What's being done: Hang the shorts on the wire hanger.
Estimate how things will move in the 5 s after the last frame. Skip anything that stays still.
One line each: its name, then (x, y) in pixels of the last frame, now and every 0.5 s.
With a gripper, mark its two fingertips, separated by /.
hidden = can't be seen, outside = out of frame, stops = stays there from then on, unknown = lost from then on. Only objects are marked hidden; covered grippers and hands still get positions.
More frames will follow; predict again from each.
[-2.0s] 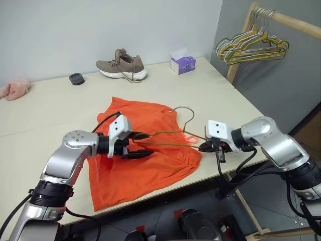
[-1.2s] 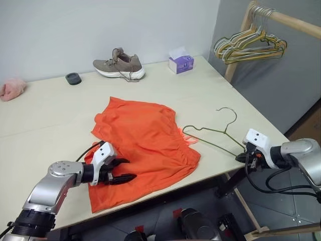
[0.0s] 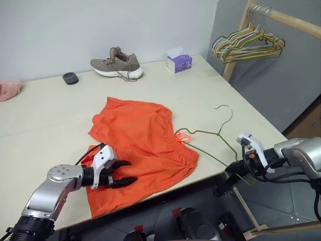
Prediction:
orange shorts: (136, 152) (137, 151) (139, 149) (138, 148) (137, 148) (137, 148) (134, 150) (130, 154) (128, 154) stops
green wire hanger: (215, 143) (208, 139) (208, 133) (203, 128) (182, 125) (204, 132) (215, 147) (207, 151) (199, 153) (189, 150) (185, 149)
left gripper: (132, 164)/(138, 178) (134, 158)/(141, 172) (134, 149)/(142, 161) (127, 144)/(136, 155) (119, 142)/(130, 152) (121, 145)/(131, 156) (123, 147)/(132, 159) (123, 146)/(133, 159) (124, 148)/(133, 160) (125, 151)/(134, 163) (125, 154)/(134, 167)
right gripper: (226, 168)/(225, 170) (218, 165)/(217, 167) (216, 158)/(215, 160) (211, 150)/(210, 152) (193, 150)/(192, 152) (214, 155)/(213, 157) (229, 173)/(228, 175) (223, 177)/(222, 179) (215, 178)/(214, 180) (201, 175)/(200, 177) (201, 173)/(200, 176)

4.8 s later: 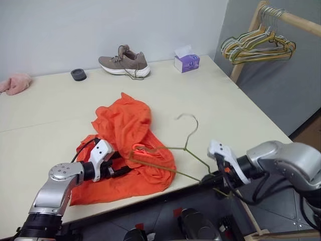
green wire hanger: (181, 157) (191, 136) (200, 147) (193, 151) (185, 154) (182, 153) (192, 147) (187, 145) (175, 130) (203, 119) (212, 118)
right gripper: (201, 181)/(200, 184) (202, 161)/(201, 163) (212, 171)/(211, 173) (206, 175)/(205, 177) (201, 179)/(200, 182) (195, 179)/(194, 181) (199, 171)/(198, 173) (193, 169)/(192, 171) (176, 151)/(174, 153) (201, 139)/(199, 140) (218, 124)/(215, 126)

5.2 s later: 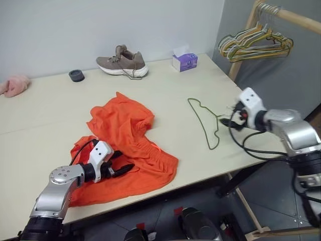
orange shorts: (124, 154) (124, 154) (124, 154) (125, 153) (126, 153) (131, 154) (147, 161) (145, 161) (145, 161) (144, 161) (147, 159)
left gripper: (124, 153)/(135, 165) (124, 153)/(135, 165) (124, 153)/(135, 165) (124, 153)/(134, 166) (124, 154)/(133, 167) (125, 156)/(133, 169) (127, 160)/(134, 175) (127, 161)/(135, 176) (130, 158)/(138, 173) (130, 151)/(140, 165) (130, 148)/(140, 162)
right gripper: (222, 118)/(220, 120) (171, 123)/(170, 125) (151, 124)/(150, 126) (159, 135)/(154, 141) (181, 154)/(174, 165) (185, 166)/(182, 171) (209, 167)/(206, 176) (200, 124)/(193, 141) (180, 127)/(173, 137) (173, 129)/(170, 131) (186, 119)/(180, 123)

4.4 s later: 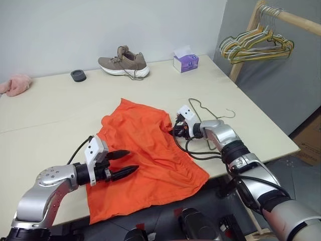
orange shorts: (143, 161) (146, 159) (149, 158) (151, 157) (150, 158) (149, 159) (148, 160) (146, 158) (140, 153) stops
green wire hanger: (212, 120) (213, 121) (215, 122) (216, 122) (216, 122) (216, 122) (216, 115) (202, 100) (170, 120) (165, 120) (164, 124)
left gripper: (130, 152)/(139, 166) (130, 149)/(140, 163) (130, 146)/(140, 159) (132, 144)/(142, 157) (136, 146)/(145, 160) (141, 148)/(149, 164) (137, 140)/(147, 155) (130, 116)/(143, 129) (143, 133)/(149, 148) (145, 149)/(147, 153) (144, 151)/(147, 154)
right gripper: (170, 131)/(168, 133) (183, 121)/(178, 124) (196, 111)/(188, 116) (213, 107)/(203, 113) (218, 115)/(211, 118) (223, 122)/(220, 124) (225, 113)/(223, 115) (214, 93)/(213, 95) (182, 107)/(182, 110) (176, 107)/(176, 110) (177, 112)/(177, 115)

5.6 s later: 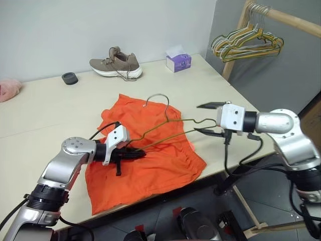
green wire hanger: (168, 129) (171, 137) (173, 143) (189, 140) (205, 136) (216, 133) (209, 136) (201, 139) (202, 135) (214, 133) (217, 135)
left gripper: (144, 151)/(146, 154) (144, 155)/(146, 158) (145, 158)/(147, 162) (141, 160)/(144, 167) (136, 162)/(141, 172) (133, 164)/(139, 177) (135, 165)/(141, 178) (136, 164)/(143, 177) stops
right gripper: (197, 107)/(193, 129) (197, 129)/(195, 141) (199, 148)/(197, 152) (210, 151)/(208, 154) (221, 154)/(219, 157) (228, 158)/(226, 160) (220, 162)/(218, 164) (213, 166)/(212, 168) (213, 160)/(212, 162) (223, 158)/(221, 160) (225, 161)/(223, 163)

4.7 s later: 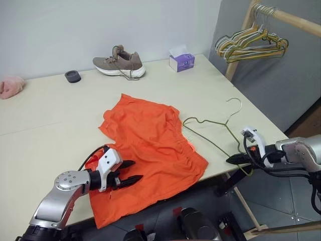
orange shorts: (144, 157) (143, 156) (143, 156) (142, 156) (142, 156) (141, 155) (137, 157) (133, 161) (131, 166) (130, 170) (129, 171)
green wire hanger: (220, 134) (215, 136) (211, 138) (201, 136) (191, 130) (182, 122) (170, 123) (163, 128) (161, 130) (161, 131) (157, 129)
left gripper: (136, 162)/(143, 176) (137, 161)/(144, 175) (137, 160)/(145, 174) (137, 161)/(145, 174) (137, 161)/(145, 175) (130, 147)/(139, 163) (119, 116)/(129, 136) (124, 110)/(130, 133) (135, 125)/(138, 140) (140, 139)/(142, 141) (137, 138)/(138, 140)
right gripper: (227, 159)/(226, 161) (223, 162)/(222, 164) (219, 165)/(218, 167) (210, 161)/(209, 163) (199, 151)/(198, 153) (193, 143)/(192, 145) (189, 139)/(188, 141) (187, 138)/(186, 140) (186, 136)/(185, 138) (193, 133)/(191, 142) (208, 134)/(205, 155)

